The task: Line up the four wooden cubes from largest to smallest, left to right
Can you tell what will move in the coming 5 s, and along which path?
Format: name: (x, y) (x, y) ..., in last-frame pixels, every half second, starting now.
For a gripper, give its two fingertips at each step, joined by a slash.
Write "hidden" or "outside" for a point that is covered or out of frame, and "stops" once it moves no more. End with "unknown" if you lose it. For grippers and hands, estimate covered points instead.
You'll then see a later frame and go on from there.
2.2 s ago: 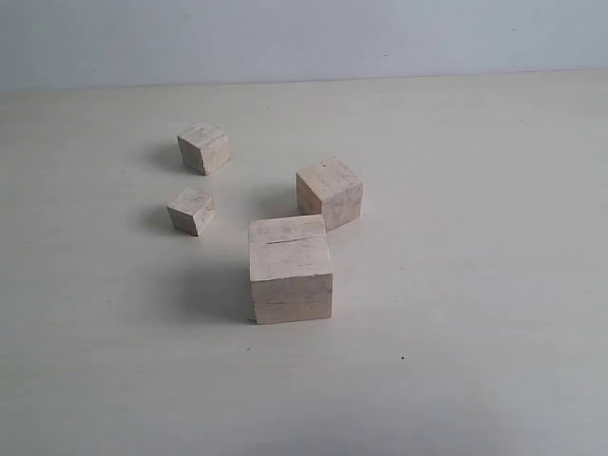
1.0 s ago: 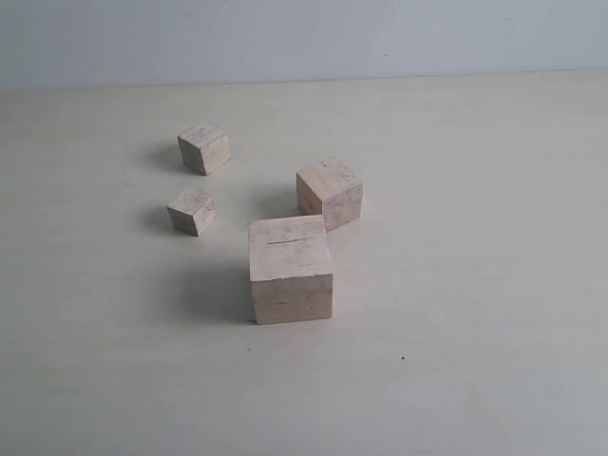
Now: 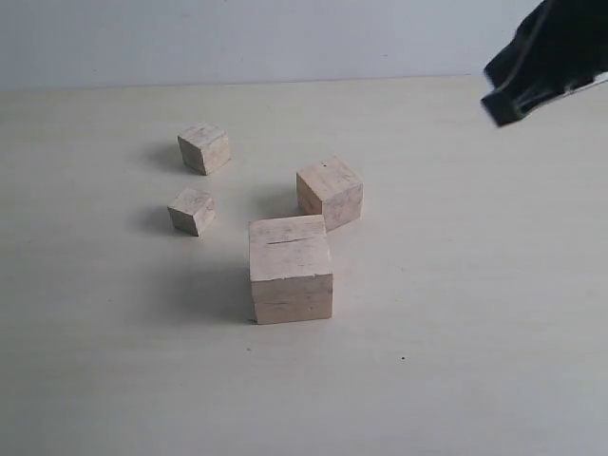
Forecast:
largest wooden cube: (290, 269) (290, 269) (290, 269) (290, 269) (290, 269) (290, 269) (290, 269) (282, 262) (222, 205) (186, 203) (191, 235)
robot's right gripper: (494, 76)/(494, 76) (398, 172)/(398, 171) (349, 121)/(349, 121) (315, 215)/(358, 141) (275, 241)/(297, 157) (263, 285)/(264, 199) (280, 308)/(279, 227) (275, 300)/(286, 236) (221, 235)/(239, 176) (153, 231)/(169, 164) (185, 263)/(196, 201)

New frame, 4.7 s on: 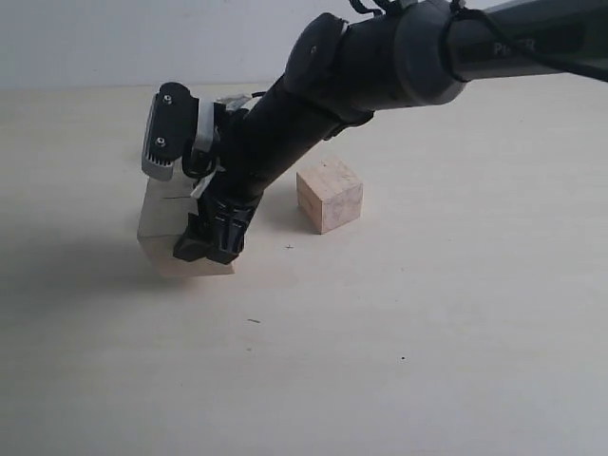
largest wooden cube: (187, 225) (194, 235) (203, 219) (221, 206) (202, 176) (211, 145) (199, 179) (188, 214) (193, 218) stops
smallest wooden cube: hidden hidden hidden (205, 181) (241, 171) (272, 158) (283, 153) stops
robot's right gripper: (178, 255)/(189, 191) (183, 266)/(198, 206) (201, 243)/(217, 186) (171, 253)/(191, 199) (129, 183)/(169, 143) (202, 142)/(245, 108) (179, 225)/(186, 174) (181, 235)/(195, 186) (183, 232)/(196, 182) (184, 239)/(196, 189) (173, 243)/(192, 182)

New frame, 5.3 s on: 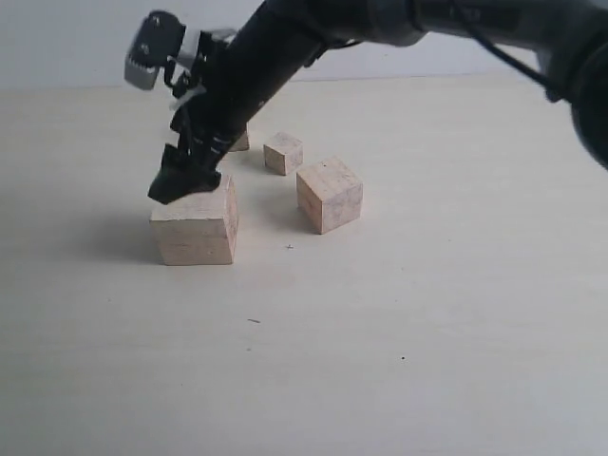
second-largest wooden cube: (330, 194) (330, 194) (330, 194) (330, 194) (326, 189) (321, 184) (313, 188) (290, 226) (271, 230) (259, 230) (255, 229)
robot's right gripper: (155, 199)/(177, 134) (220, 123)/(271, 66) (306, 165)/(369, 117) (295, 183)/(361, 151) (302, 195)/(365, 165) (303, 203)/(352, 185) (307, 197)/(319, 160) (294, 244)/(292, 205) (273, 252)/(270, 211) (260, 253)/(260, 212) (256, 252)/(257, 212)

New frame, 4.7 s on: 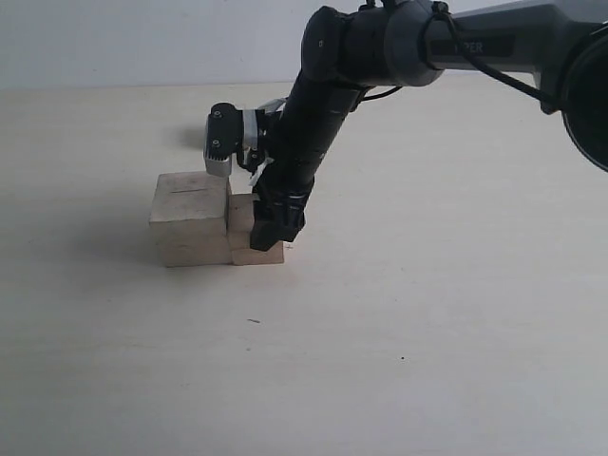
robot's right gripper: (256, 253)/(257, 212) (256, 252)/(257, 212) (249, 245)/(255, 204) (245, 247)/(254, 200) (224, 199)/(253, 139) (185, 59)/(254, 27) (163, 36)/(234, 25) (193, 87)/(259, 79) (200, 115)/(263, 109) (200, 112)/(261, 106) (209, 127)/(262, 122)

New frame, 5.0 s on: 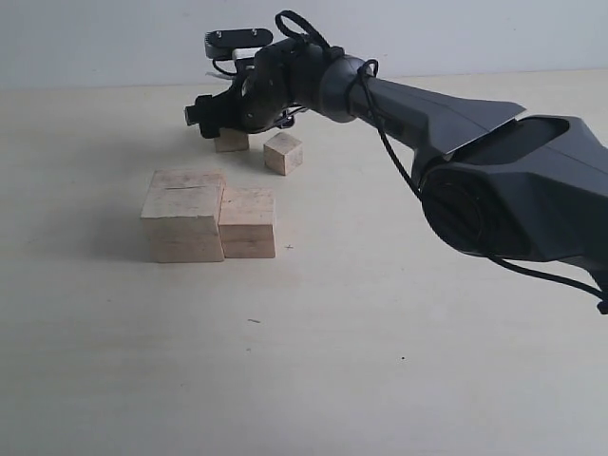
second-smallest wooden cube: (230, 128) (234, 93) (200, 67) (322, 101) (332, 180) (320, 203) (309, 209) (299, 215) (297, 220) stops
robot's right gripper: (209, 127)/(262, 122) (213, 90)/(253, 84) (187, 66)/(223, 47) (339, 72)/(352, 45) (355, 205)/(352, 175) (332, 229)/(324, 197) (323, 240)/(315, 207) (313, 235)/(306, 201) (305, 229)/(302, 193) (301, 222)/(300, 187) (298, 201)/(299, 165)

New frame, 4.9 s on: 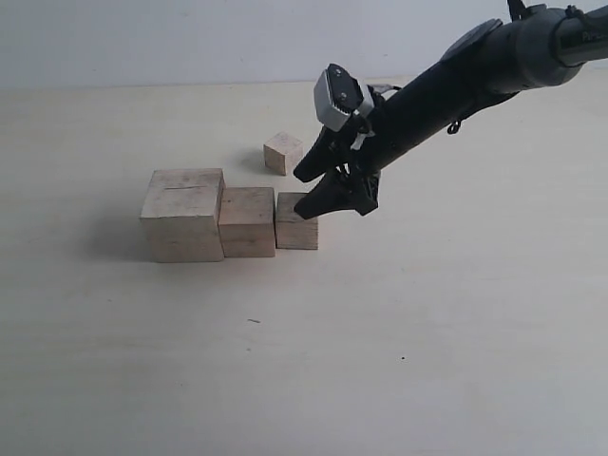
smallest wooden cube: (283, 153) (283, 153) (283, 153) (283, 153) (283, 153) (291, 139) (331, 152) (380, 172) (372, 192) (351, 212) (339, 220)
robot's right gripper: (298, 214)/(297, 179) (334, 126)/(364, 102) (302, 102)/(332, 78) (270, 130)/(299, 105) (270, 158)/(303, 130) (282, 153)/(299, 135) (344, 105)/(365, 88) (387, 161)/(402, 143) (358, 209)/(362, 186) (343, 230)/(344, 206) (338, 230)/(338, 205)

